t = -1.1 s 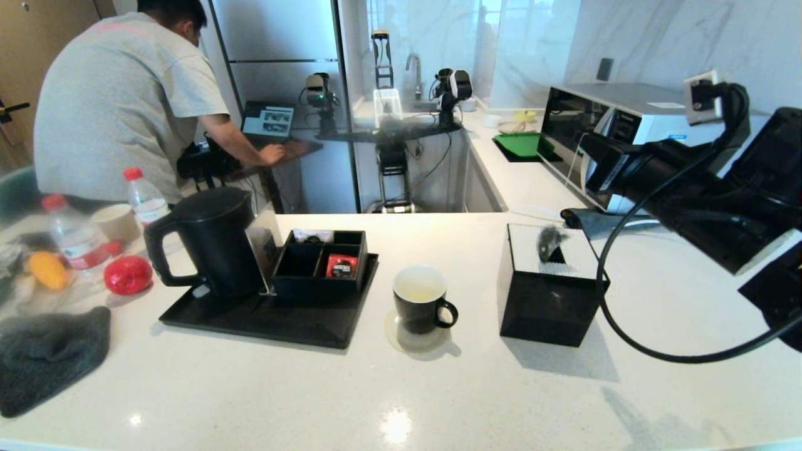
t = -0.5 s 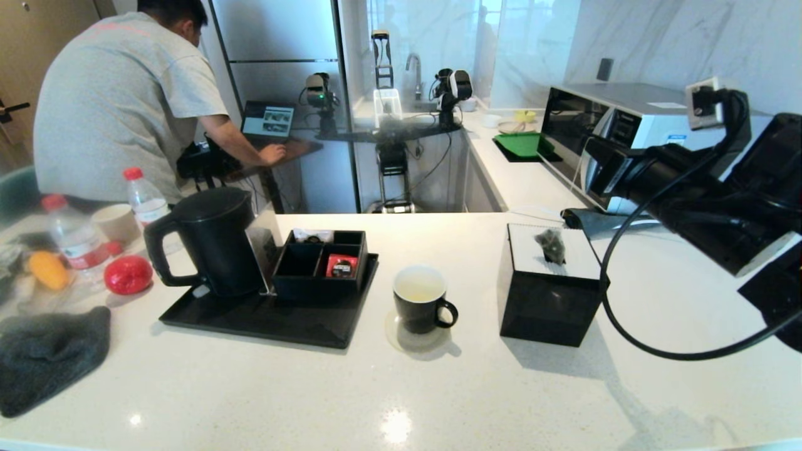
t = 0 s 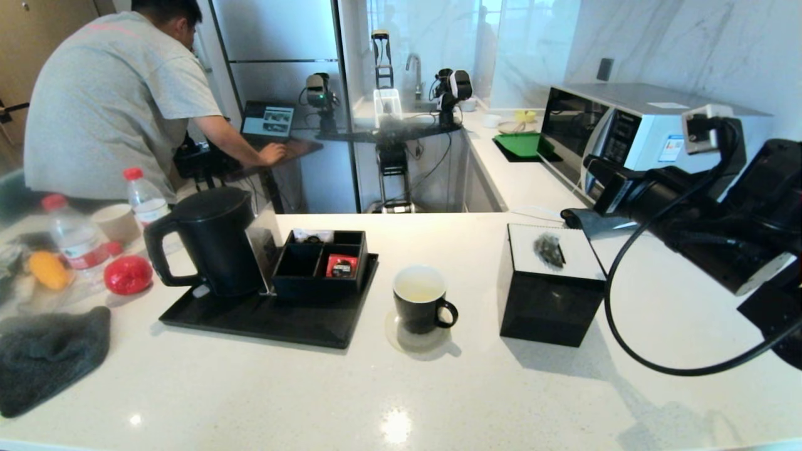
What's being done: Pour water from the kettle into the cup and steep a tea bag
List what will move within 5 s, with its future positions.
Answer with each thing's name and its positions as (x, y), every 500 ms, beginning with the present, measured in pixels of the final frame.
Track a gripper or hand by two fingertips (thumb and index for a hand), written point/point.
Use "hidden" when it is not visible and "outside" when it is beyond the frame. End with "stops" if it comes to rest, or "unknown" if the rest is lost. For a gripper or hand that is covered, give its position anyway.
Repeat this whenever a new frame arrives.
tea bag: (549, 251) (568, 246) (560, 239) (553, 251) (552, 255) (551, 257) hidden hidden hidden hidden hidden
human hand on the right: (277, 147)/(287, 150) (276, 148)/(286, 150) (276, 148)/(286, 150) (276, 148)/(286, 150) (276, 148)/(287, 150) (278, 148)/(290, 150) (280, 148)/(291, 150) (281, 148)/(292, 150) (280, 148)/(291, 150) (278, 147)/(288, 150) (263, 147)/(271, 152)
robot's right gripper: (590, 162)/(591, 163) (601, 149)/(602, 149) (599, 146)/(601, 146) (593, 169)/(594, 169) (585, 178)/(586, 178) (572, 182)/(596, 182) (574, 193)/(618, 191) (613, 213)/(670, 212) (614, 253)/(674, 251) (621, 271)/(683, 268) (617, 291)/(680, 285)

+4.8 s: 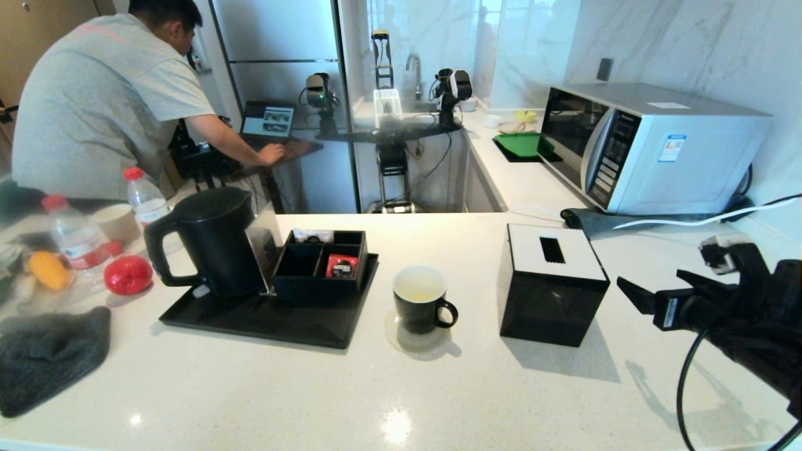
human hand on the right: (276, 147)/(286, 150) (244, 149)/(248, 155) (212, 151)/(210, 161) (187, 151)/(179, 163) (238, 123)/(242, 132) (239, 123)/(242, 133) (239, 124)/(242, 134) (239, 124)/(242, 135) (241, 145)/(239, 156) (230, 172)/(226, 183) (216, 159)/(208, 172)
robot's right gripper: (620, 282)/(682, 277) (610, 306)/(671, 297) (625, 322)/(689, 315) (675, 329)/(725, 330) (764, 257)/(766, 258) outside outside outside outside outside outside

